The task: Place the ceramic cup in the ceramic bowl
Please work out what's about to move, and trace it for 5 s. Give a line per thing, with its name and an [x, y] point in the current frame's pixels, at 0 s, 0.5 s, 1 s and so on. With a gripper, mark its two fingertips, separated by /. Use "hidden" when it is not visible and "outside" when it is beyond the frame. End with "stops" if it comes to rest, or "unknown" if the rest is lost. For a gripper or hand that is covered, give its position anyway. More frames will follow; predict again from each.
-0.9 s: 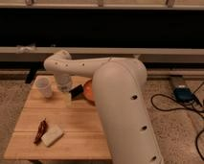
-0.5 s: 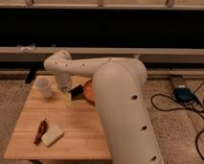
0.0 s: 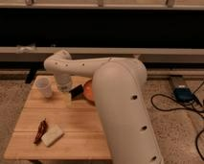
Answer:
white cup: [44, 87] [44, 87] [44, 87] [44, 87] [44, 87] [44, 87] [44, 87] [45, 88] [47, 90] [51, 88] [64, 85]
robot's right gripper: [69, 109]/[67, 92] [69, 109]/[67, 92] [69, 109]/[67, 92] [68, 107]/[65, 91] [57, 98]/[52, 82] [50, 96]/[43, 81] [48, 102]/[41, 87] [47, 103]/[42, 92] [47, 99]/[46, 96] [51, 94]/[51, 93] [63, 88]/[62, 87]

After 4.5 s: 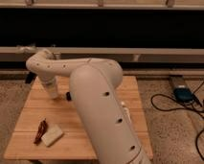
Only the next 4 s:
white cup: [51, 88] [64, 85] [78, 81] [89, 79] [94, 84] [94, 86] stops
robot's right gripper: [51, 94]/[51, 93] [63, 88]/[62, 87] [77, 83]/[77, 82] [88, 84]/[88, 83] [91, 95]/[92, 85] [91, 100]/[93, 86] [92, 99]/[94, 85] [93, 94]/[94, 79] [91, 91]/[90, 78]

